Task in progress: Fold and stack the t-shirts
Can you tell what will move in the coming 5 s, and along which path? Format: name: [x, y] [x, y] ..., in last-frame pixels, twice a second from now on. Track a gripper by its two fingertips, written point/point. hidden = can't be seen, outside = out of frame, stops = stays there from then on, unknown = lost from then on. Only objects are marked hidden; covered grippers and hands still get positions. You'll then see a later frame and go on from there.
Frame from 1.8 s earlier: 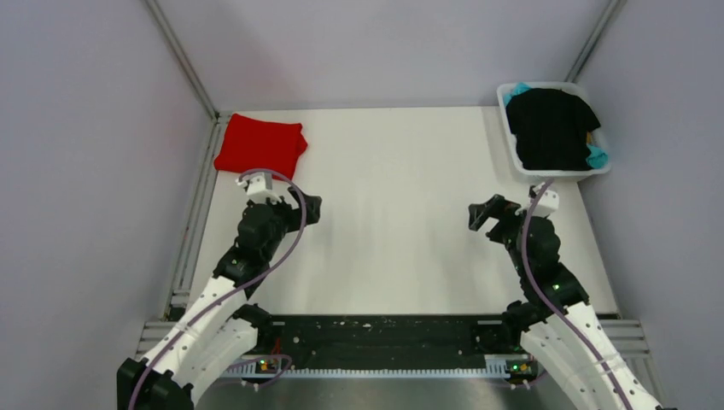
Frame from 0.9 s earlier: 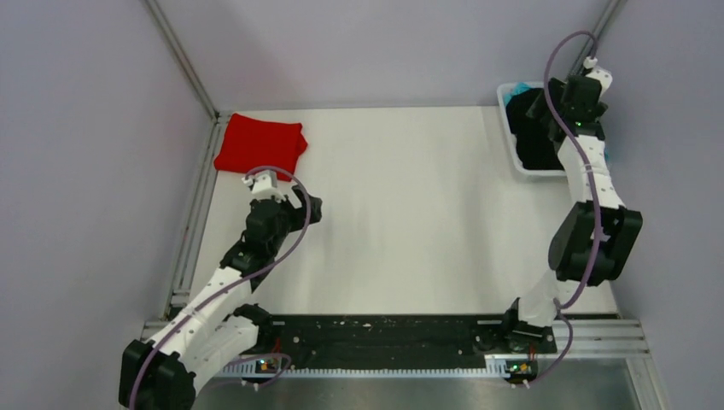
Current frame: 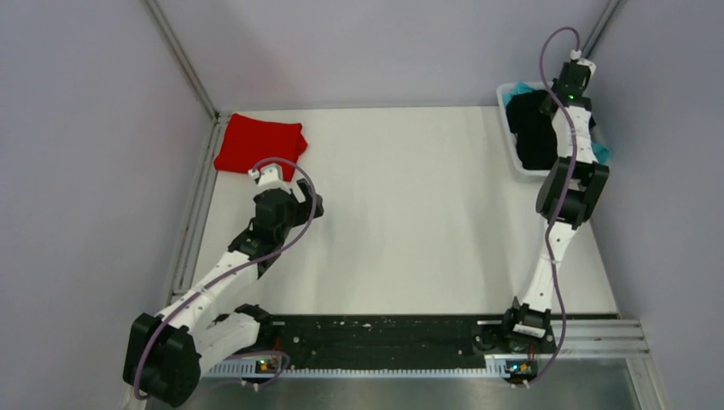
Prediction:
black t-shirt: [550, 128] [505, 158] [461, 188] [421, 214] [421, 214] [422, 214] [420, 221] [415, 219] [400, 226] [405, 224] [413, 219]
robot's left gripper: [292, 207]/[320, 198] [288, 199]/[315, 189] [274, 214]/[298, 198] [303, 220]/[327, 209] [350, 220]/[373, 214] [390, 216]/[395, 215] [371, 209]/[371, 209] [332, 182]/[332, 182] [266, 170]/[266, 170] [303, 142]/[314, 138] [305, 189]/[334, 180]
robot's right gripper: [547, 109]/[548, 110] [518, 18]/[520, 18] [421, 91]/[422, 91] [435, 182]/[463, 184] [443, 234]/[469, 237] [445, 240]/[464, 247] [465, 221]/[466, 221] [486, 180]/[487, 179] [502, 170]/[502, 169] [457, 130]/[461, 130] [437, 162]/[469, 164]

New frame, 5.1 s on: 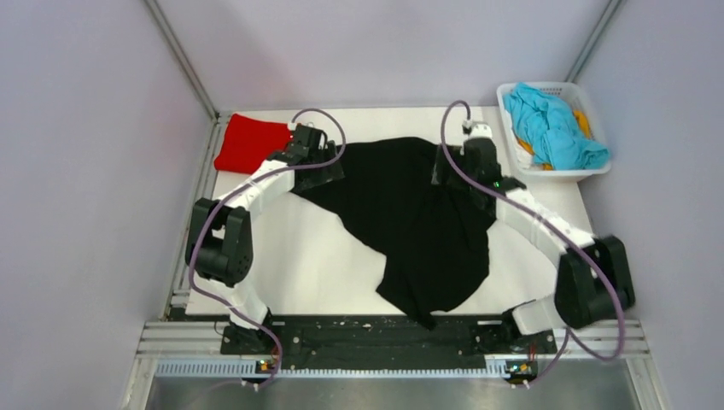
black t-shirt: [414, 217] [414, 217] [411, 204] [408, 190] [408, 189] [408, 189] [408, 190] [408, 190] [408, 190] [407, 186] [405, 174]
robot's left gripper: [312, 185]/[340, 176] [340, 191]/[364, 181] [350, 207]/[373, 195] [324, 213]/[352, 201] [293, 242]/[312, 227] [319, 222]/[321, 222] [314, 228]/[314, 228] [309, 226]/[309, 226] [309, 226]/[309, 226] [307, 219]/[307, 219] [273, 150]/[273, 150]
robot's right gripper: [433, 171]/[465, 173] [419, 241]/[447, 244] [421, 179]/[448, 189] [443, 160]/[473, 168] [462, 206]/[493, 215] [469, 204]/[500, 214] [468, 226]/[498, 237] [468, 241]/[488, 250] [469, 242]/[486, 250] [470, 233]/[471, 233] [520, 129]/[521, 130]

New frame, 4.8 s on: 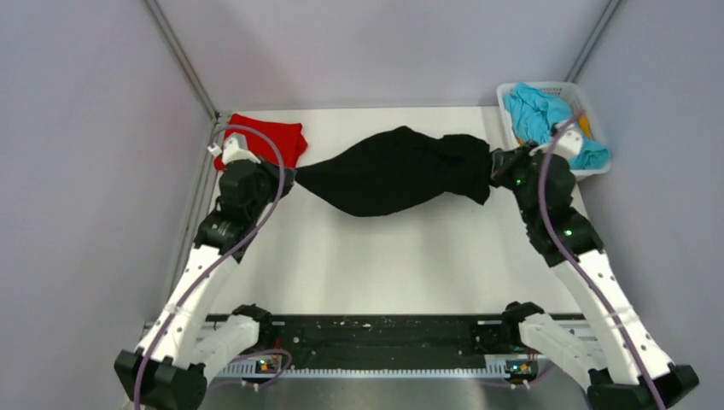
black t-shirt: [396, 170] [423, 184] [423, 223] [402, 258] [393, 261] [392, 259] [391, 261] [390, 271] [390, 273] [393, 267] [398, 251]
robot's left gripper: [293, 171]/[293, 171] [215, 119]/[215, 119] [114, 178]/[114, 178] [224, 112]/[224, 112] [292, 164]/[292, 164] [293, 156]/[293, 156] [292, 172]/[292, 172] [284, 196]/[284, 196] [269, 215]/[281, 204] [290, 201]/[314, 183] [308, 200]/[330, 183]
robot's right gripper: [496, 154]/[497, 154] [583, 80]/[585, 80] outside [574, 60]/[575, 60] [479, 147]/[480, 147] [463, 142]/[464, 142] [473, 161]/[474, 161] [483, 206]/[484, 207] [477, 248]/[493, 255] [456, 215]/[485, 228] [451, 195]/[477, 210]

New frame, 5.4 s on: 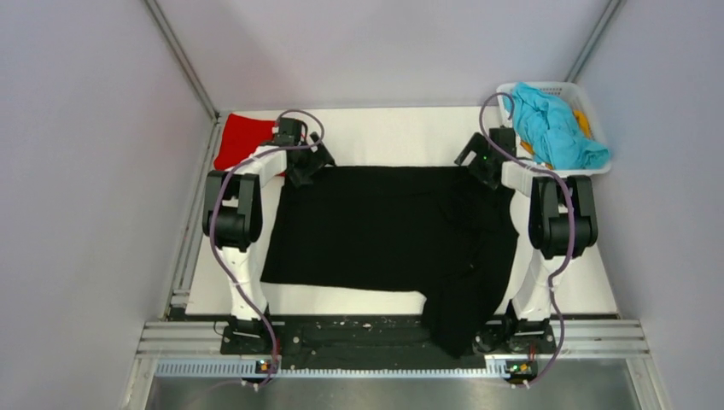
black t-shirt: [403, 239] [407, 224] [407, 215] [407, 215] [407, 215] [407, 215] [407, 215] [406, 213] [401, 204] [397, 194] [398, 187]
robot's left gripper: [313, 182]/[334, 165] [316, 164]/[336, 147] [301, 208]/[326, 192] [267, 275]/[288, 254] [279, 251]/[279, 251] [284, 248]/[284, 248] [287, 249]/[287, 249] [287, 250]/[287, 250] [284, 235]/[284, 235] [277, 203]/[277, 203] [278, 196]/[278, 196]
robot's right gripper: [456, 163]/[480, 179] [453, 144]/[477, 157] [452, 181]/[483, 189] [462, 212]/[493, 221] [462, 214]/[492, 223] [435, 261]/[465, 259] [443, 318]/[467, 312] [462, 309]/[463, 309] [469, 246]/[470, 246] [477, 190]/[478, 190] [465, 156]/[466, 156]

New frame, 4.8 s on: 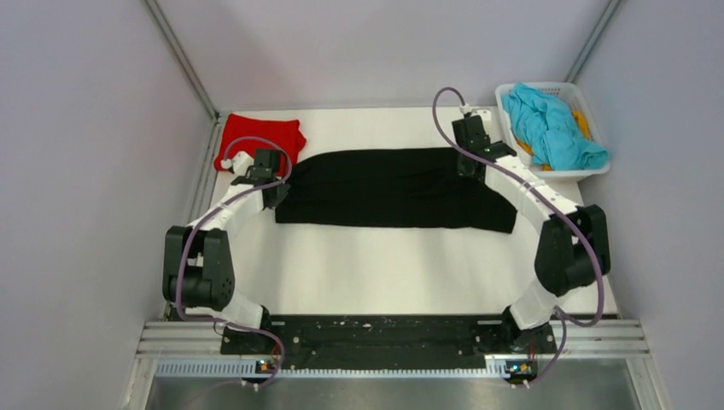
black t-shirt: [398, 188] [398, 185] [398, 185] [397, 184] [394, 180] [394, 179] [394, 179] [394, 179] [392, 181] [390, 185] [408, 208]
robot's left gripper: [277, 196]/[277, 196] [269, 203]/[288, 181] [281, 196]/[302, 174] [282, 208]/[304, 188] [277, 208]/[300, 188] [294, 186]/[317, 168] [300, 184]/[323, 166] [300, 188]/[323, 170] [323, 173]/[344, 157] [337, 206]/[360, 192] [386, 257]/[412, 247]
robot's right gripper: [473, 167]/[474, 167] [440, 142]/[460, 138] [421, 172]/[450, 174] [406, 169]/[432, 174] [365, 152]/[392, 147] [397, 159]/[427, 154] [393, 151]/[421, 150] [363, 153]/[390, 147] [423, 166]/[451, 171] [423, 143]/[447, 150] [389, 126]/[409, 125]

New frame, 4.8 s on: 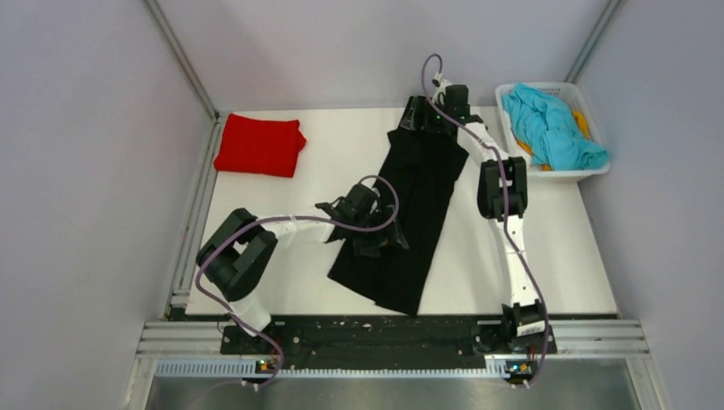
black t-shirt: [407, 208] [410, 208] [411, 208] [411, 208] [411, 209] [408, 212] [409, 212] [417, 191] [416, 181] stops
robot's left gripper: [379, 255]/[406, 246] [382, 251]/[410, 242] [325, 267]/[355, 259] [333, 274]/[346, 270] [345, 275]/[345, 275] [339, 280]/[339, 280] [343, 275]/[343, 275] [366, 218]/[366, 218] [376, 188]/[376, 188] [380, 176]/[380, 176] [350, 169]/[375, 157]
robot's right gripper: [399, 127]/[420, 128] [384, 127]/[406, 125] [407, 135]/[438, 127] [391, 276]/[416, 258] [398, 314]/[414, 296] [407, 307]/[407, 307] [406, 299]/[407, 298] [424, 245]/[425, 244] [434, 209]/[435, 209] [438, 199]/[439, 198] [427, 178]/[457, 176]

